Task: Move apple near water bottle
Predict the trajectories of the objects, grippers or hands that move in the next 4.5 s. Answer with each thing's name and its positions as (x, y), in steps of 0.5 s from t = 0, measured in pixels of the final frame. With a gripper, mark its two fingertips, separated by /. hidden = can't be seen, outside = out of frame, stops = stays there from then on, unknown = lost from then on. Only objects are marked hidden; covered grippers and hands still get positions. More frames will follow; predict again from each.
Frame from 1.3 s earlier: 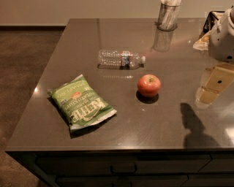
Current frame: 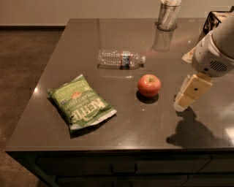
red apple: (149, 86) (149, 86) (149, 86) (149, 86) (148, 86) (145, 77) (140, 72) (139, 69) (140, 68) (140, 67)
robot gripper: (178, 109)/(184, 58) (162, 107)/(171, 62) (148, 106)/(160, 64) (142, 102)/(151, 71) (140, 97)/(146, 77) (137, 88)/(143, 68) (132, 81)/(138, 63) (130, 77)/(137, 60) (131, 76)/(137, 59) (128, 79)/(139, 56)

